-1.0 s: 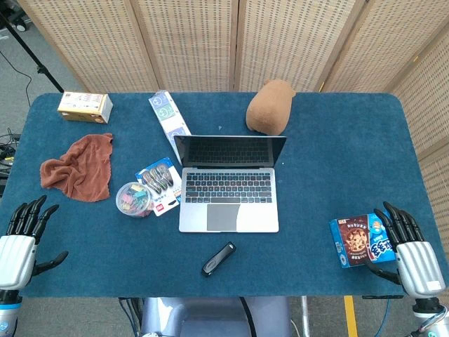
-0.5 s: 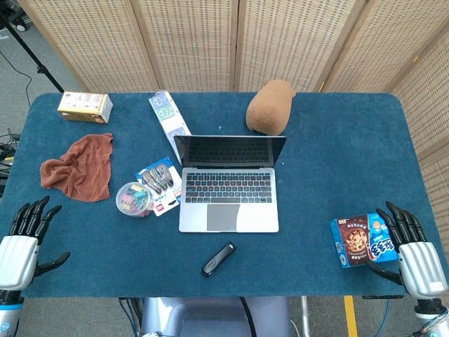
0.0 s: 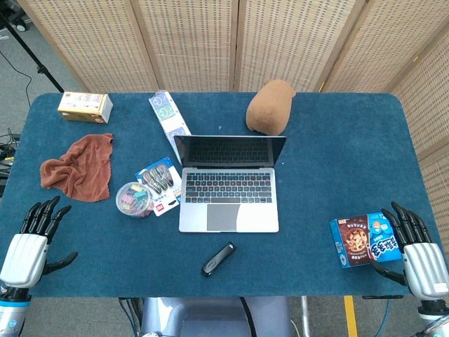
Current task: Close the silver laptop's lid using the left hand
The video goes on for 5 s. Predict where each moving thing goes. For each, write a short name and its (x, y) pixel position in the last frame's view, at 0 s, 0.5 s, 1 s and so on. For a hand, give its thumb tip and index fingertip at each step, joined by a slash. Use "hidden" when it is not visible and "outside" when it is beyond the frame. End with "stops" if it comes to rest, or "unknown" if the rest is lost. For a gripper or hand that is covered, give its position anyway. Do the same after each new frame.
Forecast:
silver laptop: (229, 183) (229, 183) (229, 183) (229, 183) (229, 183) (229, 183) (229, 183) (229, 183) (229, 185) (229, 188) (229, 194)
left robot hand: (77, 253)/(71, 206) (83, 244)/(76, 197) (105, 213)/(100, 164) (139, 181)/(142, 130) (166, 172)/(178, 123) (194, 173)/(212, 126) (206, 178)/(228, 134) (212, 184)/(232, 139) (214, 189)/(231, 145) (215, 193)/(234, 154) (216, 203)/(234, 169)
right robot hand: (370, 259)/(382, 209) (377, 260)/(391, 210) (381, 260)/(398, 209) (384, 259)/(402, 209) (384, 260)/(403, 209) (392, 262)/(414, 210) (401, 268)/(426, 216) (407, 271)/(435, 221) (407, 272)/(434, 222) (404, 272)/(430, 221) (402, 273)/(427, 223)

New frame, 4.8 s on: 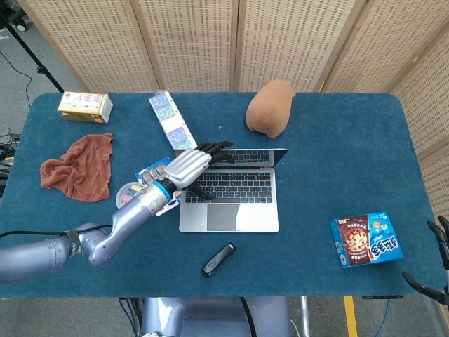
silver laptop: (229, 190) (229, 198) stops
left robot hand: (215, 197)/(234, 162) (217, 212)/(235, 178) (216, 229)/(235, 197) (218, 243)/(238, 212) (216, 254)/(236, 224) (212, 263)/(231, 233) (211, 248)/(229, 216) (188, 214)/(199, 174) (121, 211)/(117, 165) (68, 236)/(54, 195) (54, 250)/(38, 213)
right robot hand: (403, 272)/(428, 222) (402, 274)/(426, 224) (411, 281)/(443, 231) (416, 285)/(448, 234) (417, 285)/(448, 235) (417, 285)/(448, 235) (416, 284)/(448, 234) (414, 281)/(446, 231) (409, 274)/(441, 224) (404, 267)/(434, 217) (397, 264)/(424, 213)

